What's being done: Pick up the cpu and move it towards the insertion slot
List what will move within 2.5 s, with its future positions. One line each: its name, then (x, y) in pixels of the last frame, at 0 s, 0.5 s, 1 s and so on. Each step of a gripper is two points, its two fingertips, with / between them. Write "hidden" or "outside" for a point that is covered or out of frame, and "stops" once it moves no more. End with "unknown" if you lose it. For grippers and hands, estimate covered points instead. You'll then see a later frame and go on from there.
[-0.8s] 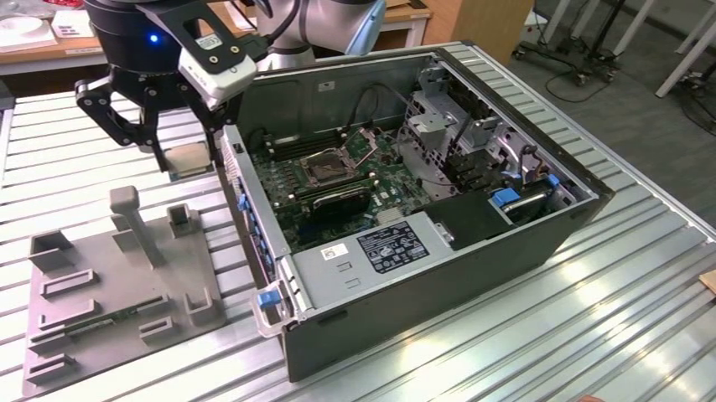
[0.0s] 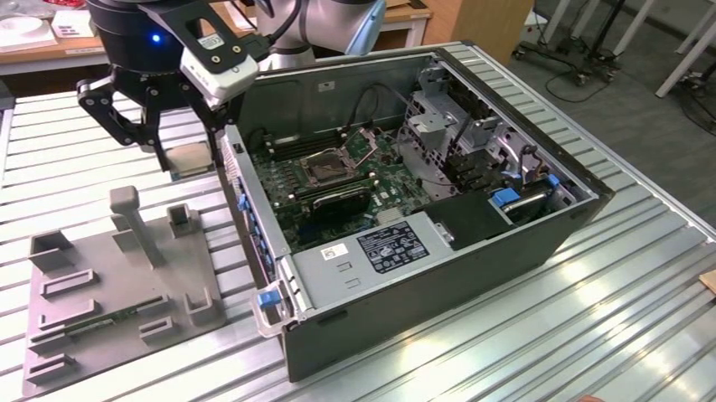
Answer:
silver CPU chip: (190, 160) (192, 159) (195, 159) (198, 158) (202, 157) (206, 156)
black robot gripper: (166, 170)/(216, 160) (168, 169)/(218, 159) (170, 169)/(220, 159) (173, 168)/(224, 158) (177, 167)/(227, 157) (181, 166)/(230, 155)

